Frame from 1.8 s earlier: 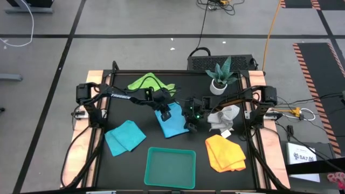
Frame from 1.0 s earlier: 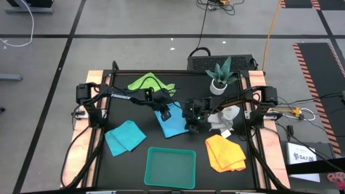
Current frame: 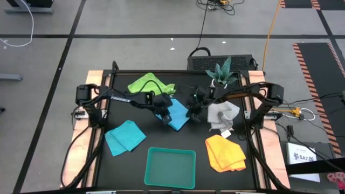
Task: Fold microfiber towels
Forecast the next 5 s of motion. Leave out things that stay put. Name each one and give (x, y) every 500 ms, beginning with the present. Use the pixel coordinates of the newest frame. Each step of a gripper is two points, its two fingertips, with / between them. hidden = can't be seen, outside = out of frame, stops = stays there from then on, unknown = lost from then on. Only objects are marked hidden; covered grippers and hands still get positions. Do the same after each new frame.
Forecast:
light blue microfiber towel: (172, 114) (172, 114) (174, 116) (181, 121) (184, 121) (183, 121) (182, 120) (180, 120) (178, 120) stops
robot's left gripper: (169, 113)/(169, 113) (169, 111)/(169, 111) (168, 111)/(168, 112) (168, 112)/(168, 112) (176, 115)/(176, 115) (175, 119)/(175, 119) (171, 120)/(171, 120) (167, 122)/(167, 122) (168, 114)/(168, 114) (166, 117)/(166, 117) (154, 112)/(154, 112)
robot's right gripper: (186, 117)/(186, 117) (181, 121)/(181, 121) (185, 126)/(185, 126) (196, 131)/(196, 131) (193, 119)/(193, 119) (195, 120)/(195, 120) (196, 121)/(196, 121) (200, 123)/(200, 123) (201, 126)/(201, 126) (200, 124)/(200, 124) (199, 124)/(199, 124)

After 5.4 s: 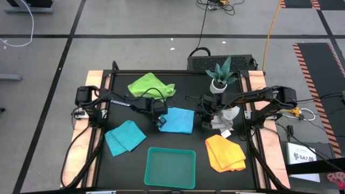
robot's left gripper: (157, 116)/(157, 116) (160, 123)/(160, 123) (161, 123)/(161, 123) (163, 117)/(163, 117) (164, 112)/(165, 113) (164, 112)/(165, 113) (164, 121)/(165, 122) (162, 130)/(163, 130) (161, 129)/(165, 131) stops
robot's right gripper: (199, 124)/(199, 124) (199, 124)/(199, 124) (200, 128)/(200, 128) (197, 131)/(198, 129) (194, 127)/(196, 125) stops

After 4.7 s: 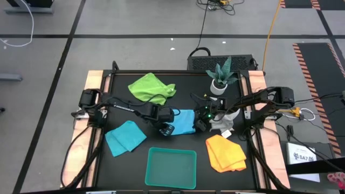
robot's left gripper: (160, 129)/(165, 132) (161, 128)/(166, 131) (162, 129)/(166, 131) (165, 130)/(166, 130) (165, 128)/(165, 128) (161, 122)/(161, 122) (157, 116)/(157, 116) (156, 116)/(158, 117) (154, 113)/(156, 115) (154, 111)/(156, 112) (156, 113)/(158, 114)
robot's right gripper: (192, 127)/(193, 125) (192, 127)/(193, 125) (192, 127)/(193, 125) (192, 127)/(193, 125) (193, 128)/(193, 126) (196, 125)/(196, 122) (198, 124)/(199, 121) (192, 120)/(193, 117) (189, 118)/(190, 116) (190, 114)/(192, 111) (189, 114)/(190, 111)

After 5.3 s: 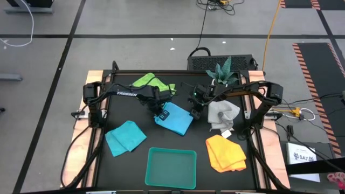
robot's left gripper: (156, 113)/(158, 115) (156, 113)/(158, 115) (156, 113)/(158, 115) (159, 113)/(161, 115) (152, 114)/(154, 116) (158, 111)/(159, 112) (169, 106)/(168, 108) (170, 105)/(169, 108) (172, 105)/(169, 111) (171, 112)/(170, 115) (171, 112)/(171, 112)
robot's right gripper: (189, 115)/(191, 111) (189, 117)/(191, 114) (187, 118)/(189, 115) (188, 119)/(189, 118) (192, 120)/(192, 120) stops

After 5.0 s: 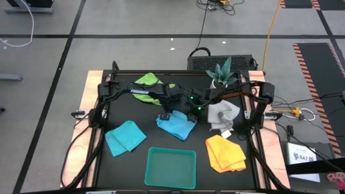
light blue microfiber towel: (176, 125) (180, 122) (180, 122) (180, 124) (179, 133) (177, 146) (178, 157) (179, 167) (177, 174) (173, 176) (171, 172)
robot's left gripper: (171, 112)/(171, 112) (176, 107)/(176, 108) (177, 107)/(177, 107) (172, 107)/(172, 107) (170, 121)/(170, 121) (166, 133)/(166, 133) (163, 142)/(163, 143) (165, 158)/(165, 158) (165, 168)/(165, 168) (160, 171)/(160, 171) (160, 163)/(160, 164)
robot's right gripper: (194, 122)/(194, 122) (192, 119)/(192, 119) (191, 119)/(191, 119) (190, 122)/(190, 122) (193, 134)/(193, 134) (190, 144)/(190, 144) (190, 151)/(190, 151) (191, 170)/(191, 170) (192, 175)/(192, 175) (188, 174)/(188, 174) (187, 167)/(187, 167)

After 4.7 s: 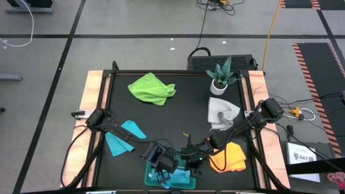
light blue microfiber towel: (171, 176) (171, 170) (171, 164) (172, 163) (172, 161) stops
robot's left gripper: (158, 167)/(158, 167) (159, 160)/(160, 161) (161, 148)/(163, 152) (162, 143)/(165, 152) (163, 140)/(167, 148) (159, 108)/(165, 115) (154, 91)/(160, 98) (144, 70)/(150, 76) (150, 63)/(154, 69) (150, 71)/(152, 76) (145, 67)/(147, 73)
robot's right gripper: (186, 171)/(186, 171) (188, 164)/(188, 163) (186, 159)/(186, 155) (188, 154)/(188, 150) (188, 153)/(187, 150) (184, 136)/(184, 134) (184, 109)/(184, 106) (187, 98)/(187, 96) (196, 90)/(197, 87) (199, 80)/(200, 78) (202, 72)/(203, 70)

